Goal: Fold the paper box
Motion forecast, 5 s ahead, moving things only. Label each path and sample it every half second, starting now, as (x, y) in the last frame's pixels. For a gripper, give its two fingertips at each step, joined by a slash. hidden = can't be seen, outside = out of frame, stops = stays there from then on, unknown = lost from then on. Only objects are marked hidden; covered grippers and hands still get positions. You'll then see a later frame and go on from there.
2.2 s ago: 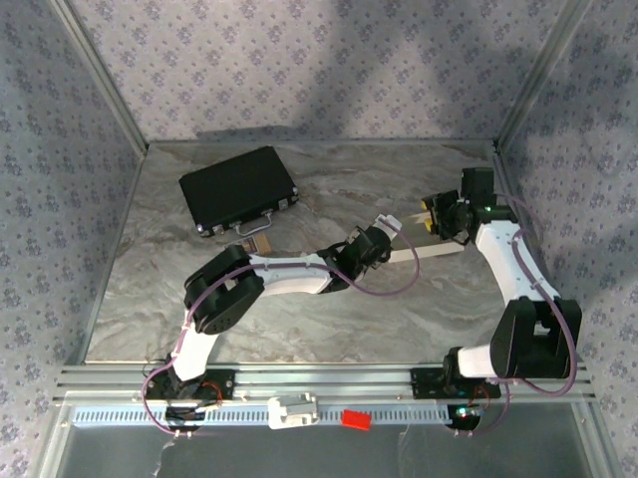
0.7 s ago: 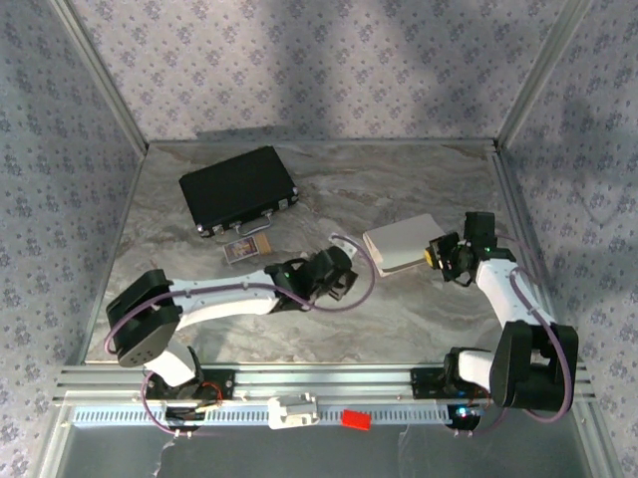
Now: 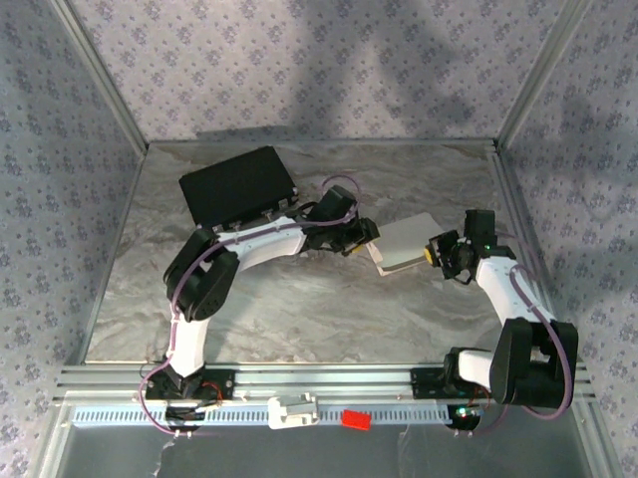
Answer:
white paper box: (405, 244) (405, 243) (405, 243) (404, 243) (390, 241) (355, 243) (339, 249) (339, 252) stops
robot's left gripper: (362, 246)/(376, 237) (370, 259)/(383, 250) (375, 258)/(387, 250) (378, 254)/(383, 251) (369, 252)/(370, 251) (322, 242)/(322, 242) (307, 252)/(307, 251) (307, 252)/(307, 252) (293, 262)/(300, 260) (289, 263)/(299, 261) (292, 248)/(304, 245)
robot's right gripper: (427, 252)/(427, 253) (427, 251)/(427, 252) (426, 251)/(426, 252) (424, 252)/(424, 252) (414, 255)/(414, 256) (418, 220)/(430, 238) (370, 243)/(382, 252) (369, 259)/(377, 265) (368, 261)/(371, 263) (368, 262)/(374, 265) (371, 261)/(376, 264)

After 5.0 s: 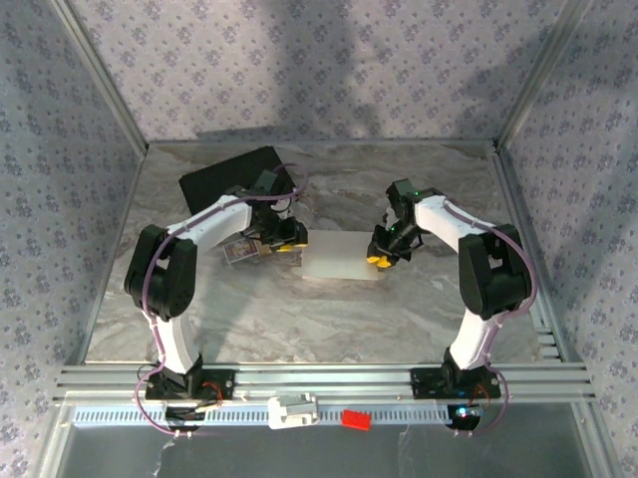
white paper box: (339, 255) (340, 256) (341, 257) (342, 255) (341, 252) (341, 250) (338, 239) (346, 233) (347, 244) (347, 249) (345, 249)
robot's left gripper: (292, 248)/(304, 244) (299, 261)/(311, 258) (303, 261)/(311, 259) (304, 259)/(312, 257) (304, 259)/(308, 258) (304, 259)/(307, 257) (301, 253)/(306, 250) (311, 227)/(321, 235) (317, 251)/(323, 266) (319, 251)/(324, 267) (320, 253)/(323, 262)
robot's right gripper: (371, 261)/(376, 264) (372, 263)/(378, 265) (375, 251)/(391, 259) (373, 266)/(380, 270) (372, 256)/(384, 265) (363, 252)/(374, 263) (355, 236)/(359, 244) (366, 220)/(369, 231) (369, 234)/(372, 245) (368, 239)/(371, 250) (366, 239)/(370, 253)

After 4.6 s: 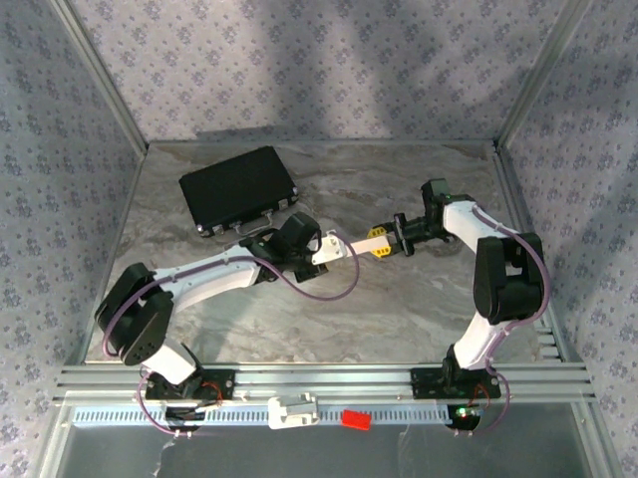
white paper box: (347, 250) (345, 249) (336, 258) (322, 262) (322, 259) (321, 259) (320, 258) (317, 255) stops
robot's left gripper: (320, 251)/(325, 265) (320, 254)/(323, 263) (312, 262)/(315, 270) (298, 270)/(302, 277) (301, 267)/(306, 274) (300, 266)/(305, 273) (298, 265)/(303, 272) (290, 259)/(294, 267) (286, 258)/(289, 265) stops
robot's right gripper: (368, 240)/(371, 250) (364, 239)/(369, 257) (386, 218)/(393, 243) (370, 231)/(382, 245) (355, 238)/(367, 250) (353, 238)/(360, 244) (363, 228)/(376, 236) (370, 228)/(382, 223) (357, 228)/(368, 221) (351, 231)/(359, 225) (353, 229)/(358, 225)

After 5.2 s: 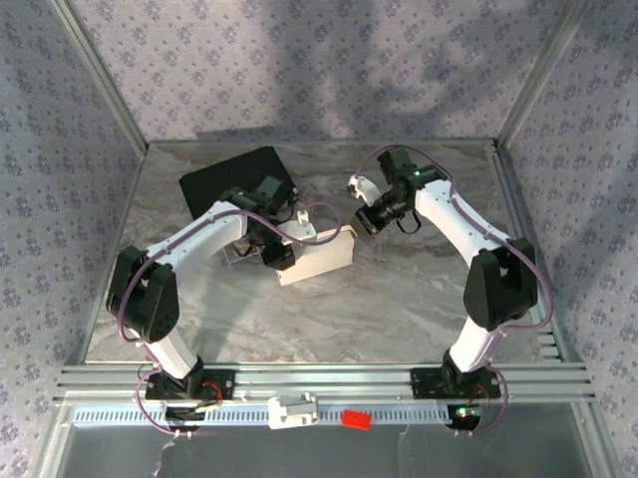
robot's left gripper: (286, 257)/(289, 265) (287, 257)/(290, 264) (287, 256)/(290, 263) (286, 256)/(290, 263) (286, 254)/(290, 262) (280, 242)/(290, 254) (273, 239)/(288, 251) (251, 238)/(262, 242) (250, 231)/(264, 239) (259, 237)/(266, 242) (259, 230)/(269, 236)

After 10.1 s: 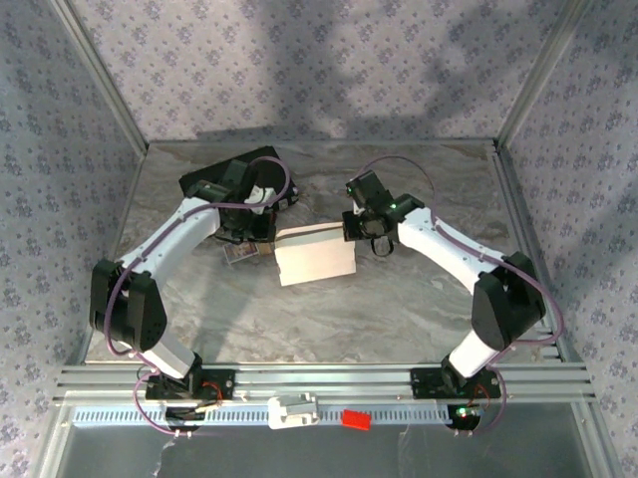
white paper box: (315, 254) (317, 249) (317, 236) (318, 240) (316, 240) (314, 231) (311, 222) (310, 217) (308, 222) stops
robot's left gripper: (272, 239)/(273, 239) (279, 228)/(279, 228) (283, 211)/(284, 211) (281, 222)/(281, 222) (274, 221)/(283, 221) (268, 217)/(282, 218) (240, 212)/(266, 199) (278, 214)/(304, 195) (290, 212)/(316, 194) (291, 212)/(316, 193) (293, 216)/(309, 203)
robot's right gripper: (352, 228)/(352, 228) (357, 229)/(358, 229) (360, 218)/(361, 218) (358, 227)/(359, 227) (356, 230)/(356, 230) (353, 232)/(354, 231) (352, 228)/(352, 228) (347, 224)/(347, 224) (336, 225)/(337, 225) (321, 231)/(322, 231) (325, 231)/(325, 231)

